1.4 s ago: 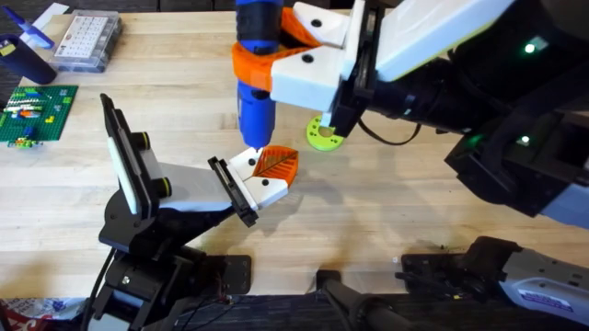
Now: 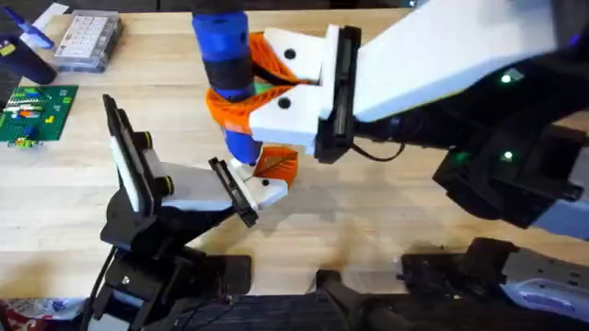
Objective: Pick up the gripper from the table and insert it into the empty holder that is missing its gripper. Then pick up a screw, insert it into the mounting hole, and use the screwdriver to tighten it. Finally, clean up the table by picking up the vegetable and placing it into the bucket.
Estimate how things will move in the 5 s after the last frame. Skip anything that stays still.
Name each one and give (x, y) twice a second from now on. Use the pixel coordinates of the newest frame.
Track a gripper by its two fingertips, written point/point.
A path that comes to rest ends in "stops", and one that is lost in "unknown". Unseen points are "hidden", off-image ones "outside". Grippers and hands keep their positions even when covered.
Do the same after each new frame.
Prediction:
blue electric screwdriver: (231, 75) (234, 75) (237, 75) (233, 83) (231, 85) (231, 83) (232, 84) (230, 86) (227, 85) (224, 82) (229, 60)
right gripper: (208, 96)/(222, 60) (210, 97)/(225, 58) (213, 99)/(228, 56) (210, 105)/(224, 65) (209, 107)/(223, 66) (209, 103)/(223, 63) (210, 105)/(223, 65) (209, 106)/(222, 66) (206, 104)/(218, 66) (203, 102)/(215, 65) (205, 81)/(221, 40)

